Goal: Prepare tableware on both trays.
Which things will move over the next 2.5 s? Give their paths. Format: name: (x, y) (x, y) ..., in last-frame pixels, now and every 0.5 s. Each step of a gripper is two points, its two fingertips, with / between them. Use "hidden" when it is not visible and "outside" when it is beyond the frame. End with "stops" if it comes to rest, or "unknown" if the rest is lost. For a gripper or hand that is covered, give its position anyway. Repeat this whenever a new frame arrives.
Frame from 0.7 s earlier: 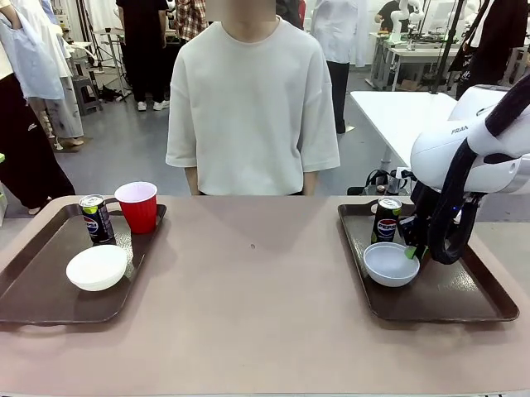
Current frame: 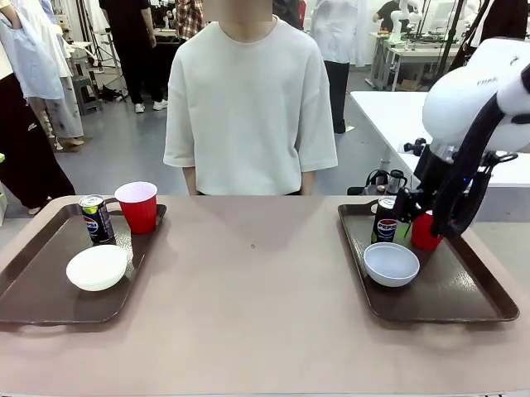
robot's right gripper: (432, 233)/(399, 232) (388, 179)/(364, 149) (387, 195)/(387, 158) (389, 198)/(387, 163) stops

